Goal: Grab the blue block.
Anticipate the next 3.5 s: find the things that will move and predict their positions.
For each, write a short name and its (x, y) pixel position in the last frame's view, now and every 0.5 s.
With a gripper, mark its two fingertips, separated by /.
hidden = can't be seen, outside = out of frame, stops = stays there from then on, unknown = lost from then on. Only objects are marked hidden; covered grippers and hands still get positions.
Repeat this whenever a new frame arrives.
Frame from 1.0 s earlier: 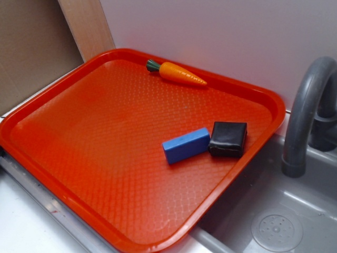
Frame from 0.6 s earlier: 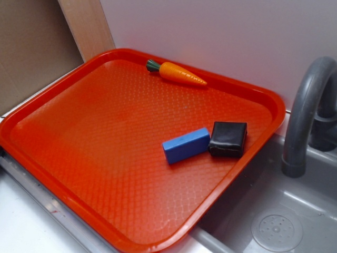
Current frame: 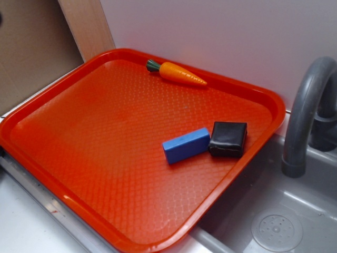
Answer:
blue block: (186, 145) (186, 145) (186, 145) (186, 145) (187, 147) (177, 138) (125, 76) (50, 6)
robot's right gripper: outside/(5, 22) (70, 30)/(83, 47) (129, 72)/(147, 96) (165, 112)/(183, 142) (180, 138)/(194, 164) (180, 143)/(190, 160) (123, 78)/(136, 89) (44, 2)/(60, 5)

